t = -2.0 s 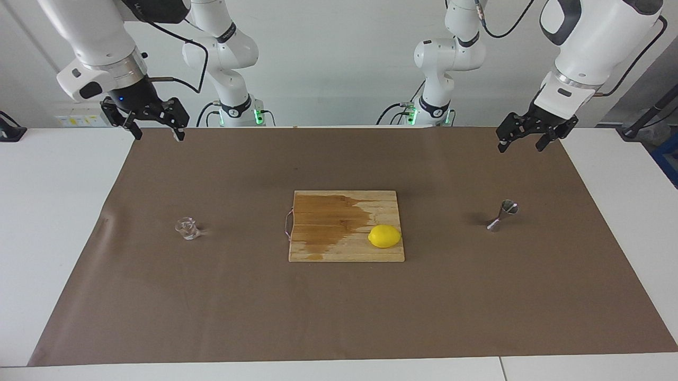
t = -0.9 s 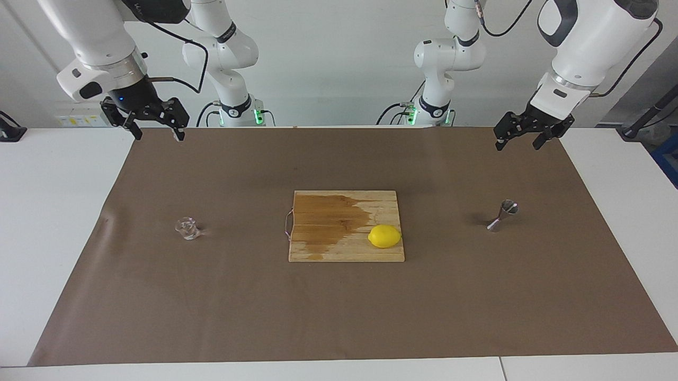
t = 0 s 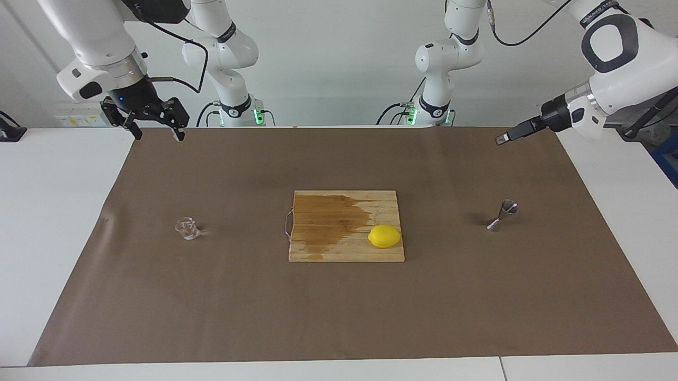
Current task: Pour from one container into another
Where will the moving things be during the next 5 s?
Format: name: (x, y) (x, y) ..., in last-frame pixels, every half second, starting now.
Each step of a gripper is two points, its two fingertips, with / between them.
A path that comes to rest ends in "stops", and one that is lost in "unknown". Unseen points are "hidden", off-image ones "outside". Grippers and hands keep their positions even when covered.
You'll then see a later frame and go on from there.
robot's left gripper: (501, 146)/(510, 135) (512, 154)/(511, 134) (529, 180)/(520, 154) (539, 188)/(526, 162) (536, 202)/(522, 175) (529, 211)/(516, 185) (523, 215)/(510, 189) (520, 220)/(507, 195) (519, 223)/(505, 199) stops

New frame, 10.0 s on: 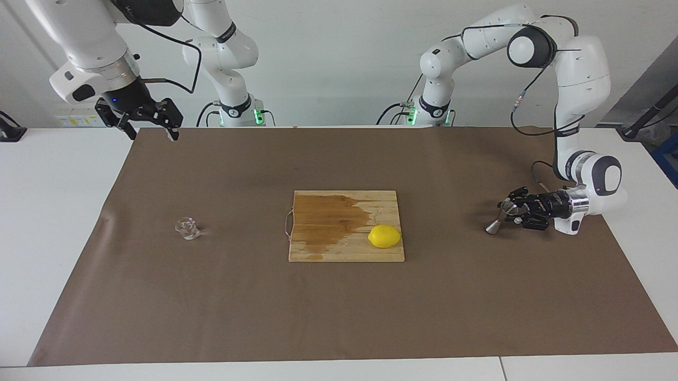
metal jigger: (500, 217) (499, 217) (491, 207) (463, 204) (422, 207) (402, 204) (378, 203) (363, 207) (358, 208) (347, 206) (347, 210)
robot's left gripper: (506, 219)/(499, 207) (508, 216)/(502, 204) (499, 206)/(493, 194) (464, 206)/(460, 192) (420, 209)/(418, 195) (390, 204)/(390, 190) (368, 204)/(367, 189) (360, 211)/(358, 197) (353, 210)/(351, 196) (345, 209)/(344, 196) (345, 213)/(343, 201)

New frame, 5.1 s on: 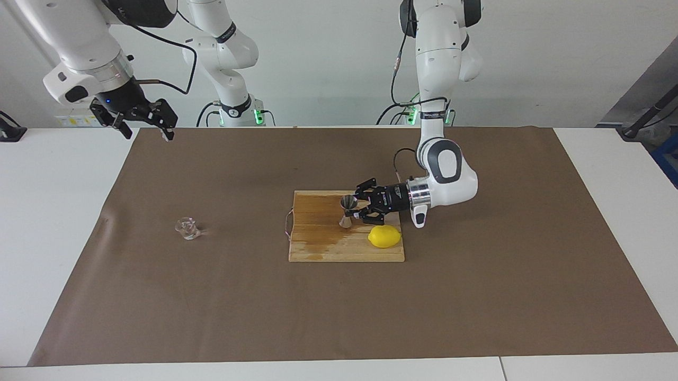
robot's left gripper: (345, 214)/(343, 201) (343, 215)/(341, 203) (342, 217)/(340, 205) (341, 217)/(339, 205) (343, 220)/(341, 202) (347, 224)/(343, 198) (347, 224)/(343, 198) (346, 219)/(344, 192) (352, 211)/(351, 184) (418, 212)/(415, 184) (463, 211)/(464, 189)

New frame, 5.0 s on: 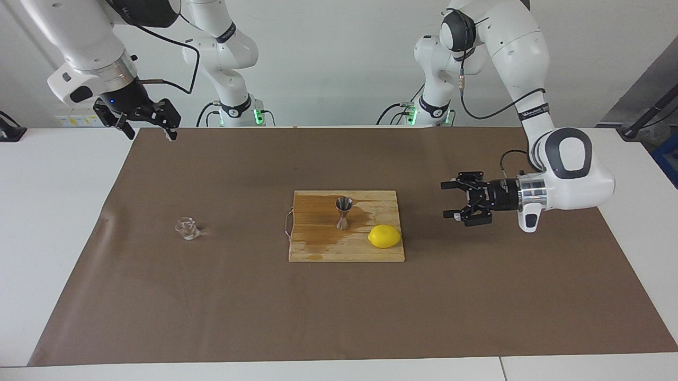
robot's left gripper: (462, 212)/(462, 189) (483, 201)/(496, 189) (498, 193)/(524, 190) (510, 170)/(542, 170) (524, 142)/(557, 144) (519, 132)/(554, 133) (511, 126)/(546, 126) (508, 126)/(542, 125) (518, 136)/(554, 134) stops
robot's right gripper: (134, 136)/(173, 136) (134, 136)/(173, 136) (134, 136)/(173, 136) (134, 136)/(173, 136) (134, 136)/(173, 136) (133, 137)/(173, 136) (122, 145)/(162, 137) (113, 181)/(145, 160) (121, 213)/(144, 185) (135, 223)/(152, 193) (157, 232)/(168, 203)

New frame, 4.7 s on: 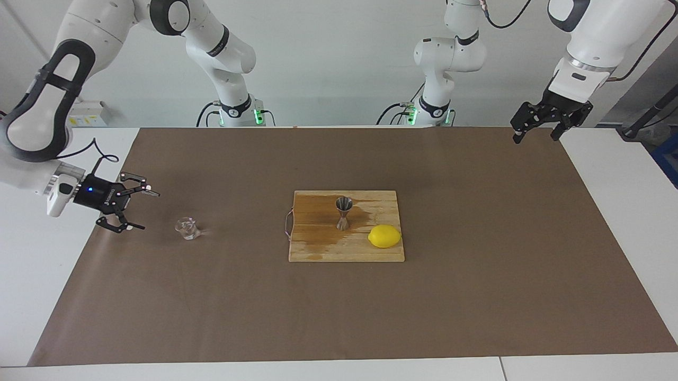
robot's right gripper: (145, 227)/(159, 197) (165, 236)/(175, 208) (174, 237)/(182, 209) (182, 241)/(188, 213) (183, 241)/(189, 214) (183, 242)/(189, 214) (188, 242)/(193, 215) (188, 242)/(193, 216) (191, 238)/(194, 220) (192, 237)/(194, 223) (181, 245)/(186, 230)

